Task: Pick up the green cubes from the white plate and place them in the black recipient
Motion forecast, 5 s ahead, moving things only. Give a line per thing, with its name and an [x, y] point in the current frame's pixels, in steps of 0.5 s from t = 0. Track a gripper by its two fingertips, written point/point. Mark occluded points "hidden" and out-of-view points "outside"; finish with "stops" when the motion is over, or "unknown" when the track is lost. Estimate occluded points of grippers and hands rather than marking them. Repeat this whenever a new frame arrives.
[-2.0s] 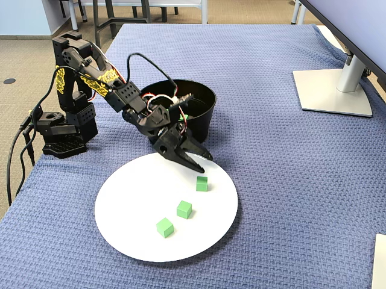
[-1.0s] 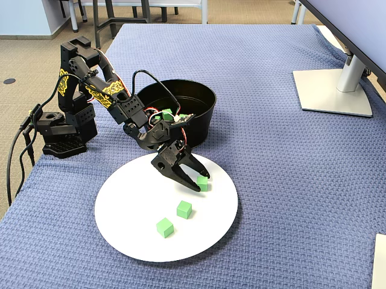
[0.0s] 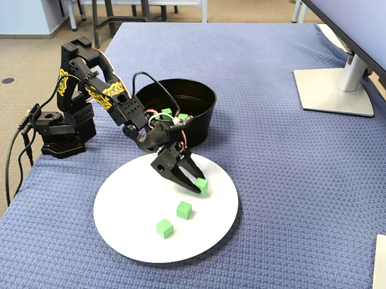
green cube: [201, 185] [194, 125] [184, 82] [176, 115] [176, 115] [176, 115] [176, 115] [176, 115] hidden hidden hidden
green cube: [184, 210] [184, 210] [184, 210] [184, 210] [184, 210] [184, 210] [184, 209] [185, 208] [191, 185] [193, 162] [190, 141]
gripper: [204, 192]/[205, 190] [192, 126]/[193, 124] [187, 82]/[188, 79] [199, 89]/[204, 77] [203, 166]/[212, 157] [186, 213]/[196, 204] [186, 218]/[196, 209] [185, 220]/[192, 214] [184, 217]/[186, 216] [201, 142]/[202, 141] [192, 93]/[192, 92]

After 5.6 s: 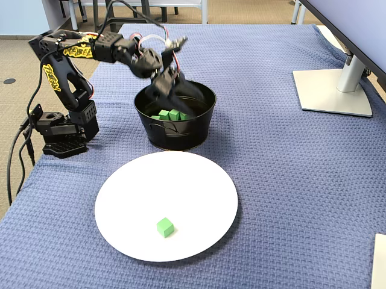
green cube: [165, 228] [165, 228] [165, 228] [165, 228] [164, 219] [162, 169] [172, 93] [168, 106] [164, 119] stops
gripper: [200, 118]/[206, 106] [173, 182]/[194, 167] [149, 229]/[172, 216] [152, 238]/[168, 228] [159, 239]/[162, 237] [160, 170]/[163, 169] [172, 97]/[174, 95] [175, 94]/[188, 83] [156, 112]/[159, 110] [154, 101]/[159, 98] [142, 74]/[146, 69]

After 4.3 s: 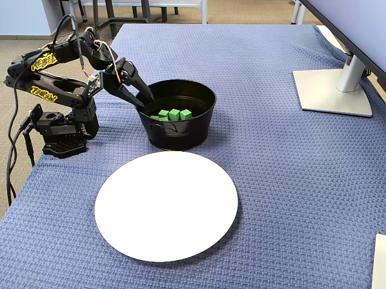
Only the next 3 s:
gripper: [146, 106]/[149, 105] [153, 80]/[157, 75] [121, 78]/[125, 73] [114, 105]/[119, 102] [112, 127]/[115, 127] [119, 135]/[120, 135] [125, 133]/[126, 133]

